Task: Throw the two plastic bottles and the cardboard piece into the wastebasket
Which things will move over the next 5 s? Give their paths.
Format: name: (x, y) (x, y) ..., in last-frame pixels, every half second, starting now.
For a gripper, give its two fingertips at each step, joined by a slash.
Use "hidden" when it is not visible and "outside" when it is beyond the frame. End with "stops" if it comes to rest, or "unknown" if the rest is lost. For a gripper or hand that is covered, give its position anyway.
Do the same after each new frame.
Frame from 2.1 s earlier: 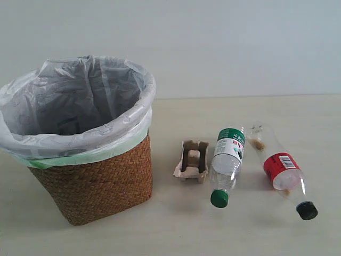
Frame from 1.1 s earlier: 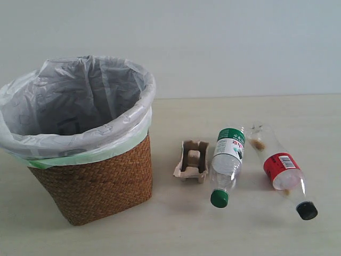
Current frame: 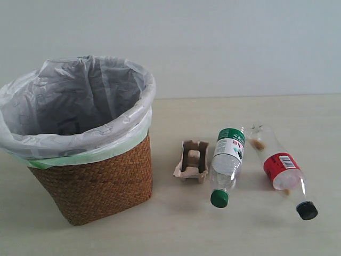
red-label clear plastic bottle: (280, 167) (280, 167) (280, 167) (280, 167) (279, 167) (278, 162) (293, 133) (323, 84) (332, 44) (147, 23) hidden
green-label clear plastic bottle: (228, 163) (228, 163) (228, 163) (228, 163) (225, 163) (214, 161) (216, 159) stops
brown cardboard piece: (192, 161) (192, 161) (192, 161) (192, 161) (188, 161) (173, 161) stops
robot's right gripper: outside (303, 132)/outside (289, 193)/outside (274, 209)/(323, 197) (273, 215)/(321, 203) (291, 213)/(307, 209) (302, 182)/(320, 179) outside outside (117, 13)/(143, 40) outside/(117, 43)

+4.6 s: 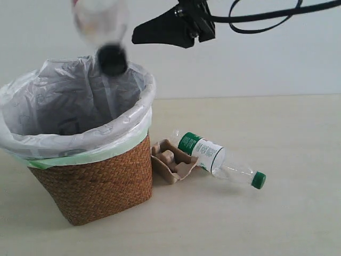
green-label clear plastic bottle: (216, 159) (216, 159) (216, 159) (216, 159) (215, 161) (244, 116) (274, 71) (303, 26) (179, 62) (76, 100) (65, 124)
robot's right gripper: outside/(128, 32) (69, 2)/(124, 52) (213, 123)/(260, 108) (233, 176)/(263, 148) (231, 189)/(250, 167) (239, 183)/(251, 168) (269, 119)/(288, 105) (306, 41)/(336, 28) (88, 3)/(118, 23) outside/(121, 28) (163, 58)/(201, 60)

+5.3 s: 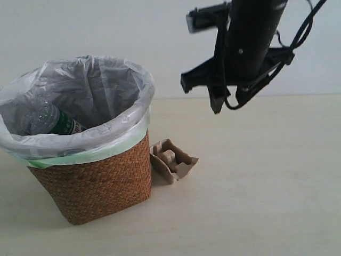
brown cardboard piece: (173, 161) (173, 161) (174, 161) (202, 170) (205, 171) (208, 172) (218, 163) (258, 110) (298, 58) (243, 66) (109, 32)
robot's right gripper: (215, 111)/(238, 104) (190, 167)/(228, 151) (176, 176)/(204, 165) (223, 177)/(223, 177) (205, 182)/(248, 160) (175, 183)/(211, 165) (198, 198)/(216, 186) (209, 175)/(228, 161) (278, 78)/(307, 61) (261, 78)/(291, 65) outside

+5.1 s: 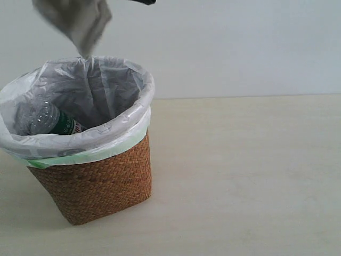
brown cardboard piece: (75, 21) (103, 122) (104, 125) stops
robot's right gripper: outside outside/(99, 23) (185, 37)/(185, 37) (304, 75)/(305, 75) outside outside stops

